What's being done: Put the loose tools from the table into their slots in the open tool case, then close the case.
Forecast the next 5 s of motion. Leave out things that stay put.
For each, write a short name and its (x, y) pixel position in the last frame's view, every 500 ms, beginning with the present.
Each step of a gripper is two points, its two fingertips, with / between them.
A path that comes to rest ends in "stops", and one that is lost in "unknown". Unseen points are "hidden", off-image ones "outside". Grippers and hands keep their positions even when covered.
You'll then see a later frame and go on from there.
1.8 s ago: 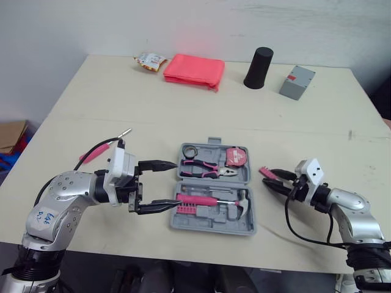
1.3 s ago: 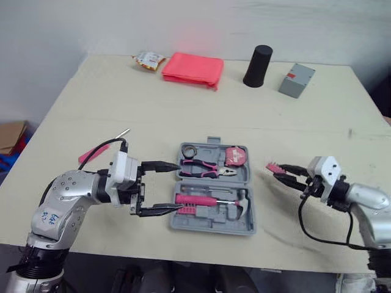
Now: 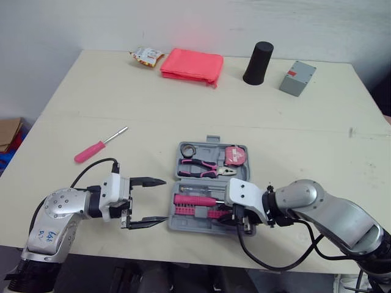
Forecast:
pink-handled screwdriver: (101, 145) (101, 145) (101, 145) (102, 144) (103, 143) (101, 144) (102, 144) (101, 143) (126, 139) (183, 183) (211, 211)
left gripper: (166, 183)/(169, 218) (166, 184)/(169, 219) (166, 185)/(169, 219) (163, 182)/(167, 215) (82, 178)/(102, 197) (36, 157)/(65, 169) (74, 134)/(97, 147) (94, 142)/(107, 150) (122, 139)/(127, 147) (174, 182)/(175, 190) (200, 208)/(200, 216)
right gripper: (219, 212)/(217, 220) (220, 211)/(218, 217) (220, 210)/(219, 214) (221, 210)/(221, 213) (304, 187)/(290, 203) (350, 172)/(327, 195) (304, 149)/(281, 177) (284, 143)/(262, 175) (277, 157)/(262, 194) (271, 183)/(264, 221) (272, 197)/(267, 236)

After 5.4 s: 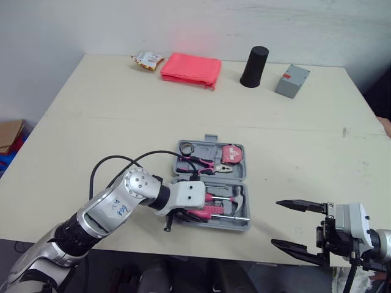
pink bit holder: (214, 209) (216, 211) (216, 211) (216, 211) (215, 214) (213, 217) (210, 211) (210, 200) (206, 200) (206, 200) (205, 197)
pink-handled screwdriver: (213, 216) (211, 219) (212, 220) (211, 220) (208, 224) (205, 227) (203, 219) (202, 208) (199, 208) (199, 208) (197, 205)
gray tool case: (210, 185) (212, 186) (213, 186) (212, 187) (210, 190) (208, 192) (205, 186) (205, 177) (201, 175) stops
left gripper: (203, 212)/(205, 221) (205, 205)/(205, 222) (210, 213)/(209, 216) (213, 219)/(213, 222) (194, 198)/(193, 201) (174, 177)/(173, 180) (176, 176)/(174, 179) (176, 168)/(173, 171) (146, 154)/(161, 168) (159, 153)/(172, 155) (161, 153)/(172, 154)
right gripper: (276, 203)/(271, 240) (276, 200)/(270, 238) (276, 206)/(270, 244) (278, 208)/(271, 244) (272, 198)/(268, 218) (266, 189)/(266, 192) (239, 182)/(239, 185) (240, 174)/(240, 177) (272, 151)/(254, 160) (242, 150)/(233, 154) (235, 153)/(227, 156)

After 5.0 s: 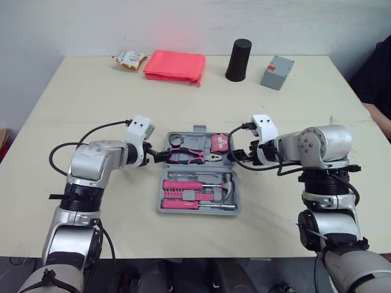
gray tool case: (199, 173) (197, 173) (201, 174) (207, 176) (211, 176) (213, 175) (208, 166) (209, 164) (207, 164) (206, 165) (201, 165)
left gripper: (161, 153)/(172, 154) (169, 158)/(174, 151) (153, 157)/(161, 160) (131, 154)/(145, 171) (143, 152)/(153, 168) (175, 151)/(178, 156) (178, 164)/(177, 167) (192, 144)/(191, 147) (225, 155)/(225, 158) (223, 155)/(223, 158) (220, 156)/(220, 159)
right gripper: (235, 153)/(227, 156) (232, 149)/(226, 156) (245, 150)/(237, 161) (263, 152)/(250, 169) (261, 167)/(251, 180) (245, 191)/(243, 195) (237, 165)/(236, 167) (244, 163)/(243, 166) (235, 171)/(235, 173) (228, 175)/(227, 178) (221, 173)/(221, 176)

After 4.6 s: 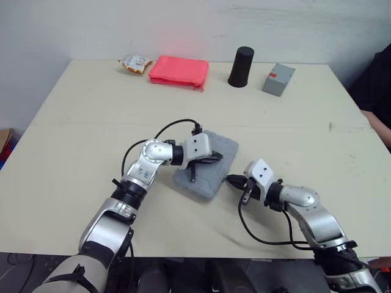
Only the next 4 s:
gray tool case: (206, 165) (199, 165) (199, 165) (202, 164) (207, 161) (206, 160) (201, 160) (197, 161) (197, 159)
left gripper: (223, 155)/(222, 158) (219, 156)/(219, 159) (202, 150)/(202, 152) (194, 151)/(193, 153) (209, 152)/(209, 154) (211, 150)/(211, 153) (211, 150)/(211, 152) (211, 150)/(211, 152) (152, 156)/(157, 170)
right gripper: (226, 176)/(225, 179) (220, 173)/(219, 175) (249, 176)/(248, 178) (249, 170)/(249, 172) (233, 168)/(233, 170) (227, 167)/(226, 170) (223, 165)/(222, 168) (219, 163)/(219, 166) (265, 165)/(262, 183)

